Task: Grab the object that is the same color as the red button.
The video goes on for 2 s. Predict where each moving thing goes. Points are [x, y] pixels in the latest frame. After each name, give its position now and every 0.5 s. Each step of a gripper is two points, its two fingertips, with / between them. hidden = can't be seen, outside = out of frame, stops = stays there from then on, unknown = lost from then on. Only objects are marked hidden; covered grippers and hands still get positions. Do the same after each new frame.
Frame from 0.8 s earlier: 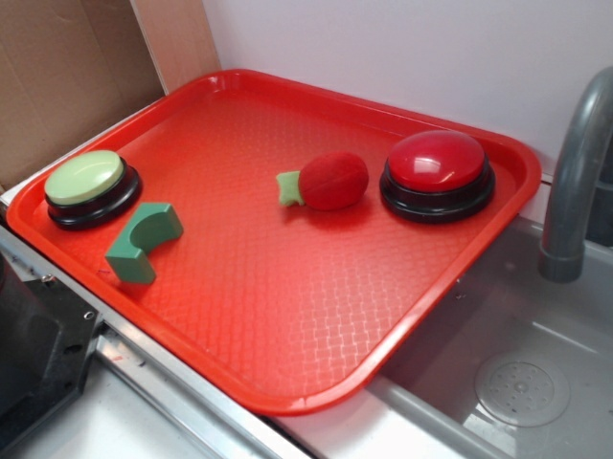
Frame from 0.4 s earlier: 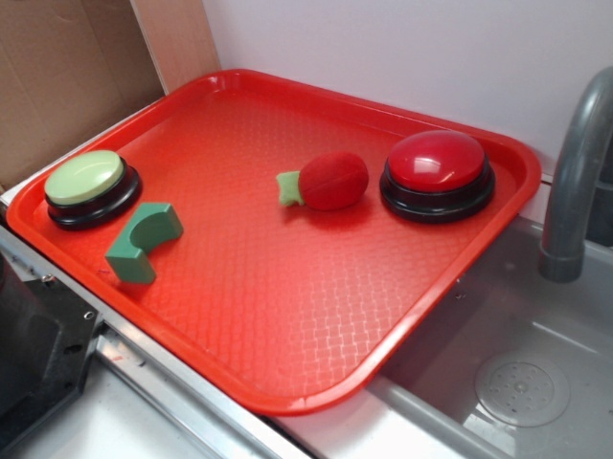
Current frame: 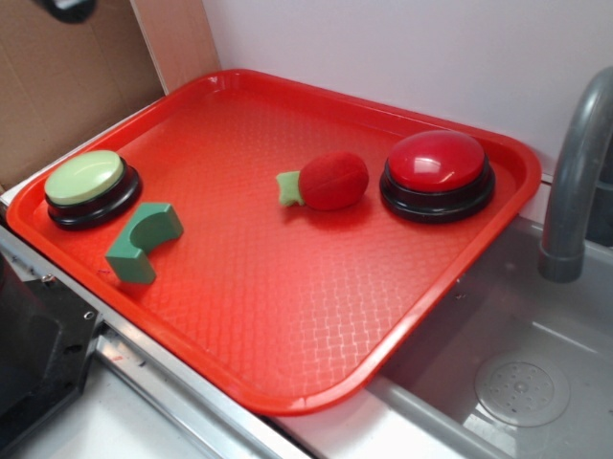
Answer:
robot's right gripper: outside/[94, 23] [219, 36]/[238, 77] [324, 106]/[331, 148] [353, 169]/[355, 209] [351, 189]/[354, 221]

